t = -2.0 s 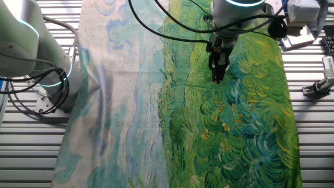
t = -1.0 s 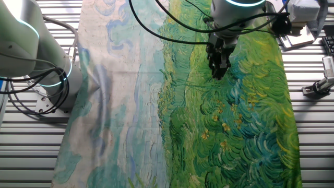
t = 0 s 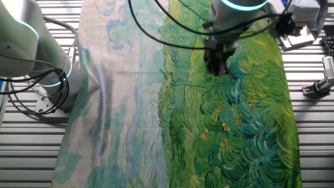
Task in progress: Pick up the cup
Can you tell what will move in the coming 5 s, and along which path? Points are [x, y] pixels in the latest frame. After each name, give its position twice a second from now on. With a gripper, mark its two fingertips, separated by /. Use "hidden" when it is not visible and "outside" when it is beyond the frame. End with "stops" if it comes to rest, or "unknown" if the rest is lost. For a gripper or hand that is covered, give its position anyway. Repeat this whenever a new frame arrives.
gripper: [209, 72]/[209, 72] [206, 75]/[206, 75] [223, 60]/[223, 60] [237, 48]/[237, 48] [235, 42]/[237, 47] [234, 40]/[239, 50] [233, 41]/[238, 51] [233, 41]/[239, 51] [231, 37]/[240, 52] [230, 31]/[238, 45] [228, 30]/[239, 49]

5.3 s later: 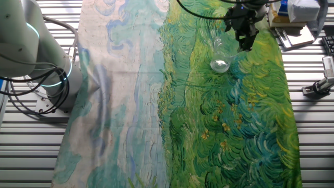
gripper: [227, 32]/[239, 50] [224, 30]/[238, 52] [223, 31]/[237, 53] [223, 33]/[236, 55] [222, 33]/[236, 56] [222, 34]/[236, 56] [222, 35]/[235, 57] stops

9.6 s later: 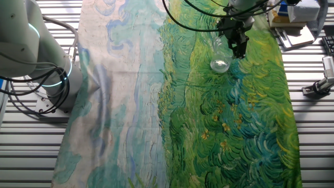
clear cup with handle: [221, 55] [221, 55] [221, 55] [221, 55] [221, 55] [222, 52] [222, 37] [222, 33] stops
gripper: [221, 37]/[234, 57] [221, 37]/[234, 57] [221, 37]/[234, 57] [221, 37]/[234, 57] [221, 37]/[234, 57] [221, 37]/[234, 57] [223, 16]/[236, 38] [224, 10]/[238, 32] [224, 10]/[238, 31] [223, 9]/[236, 31] [222, 7]/[236, 29]

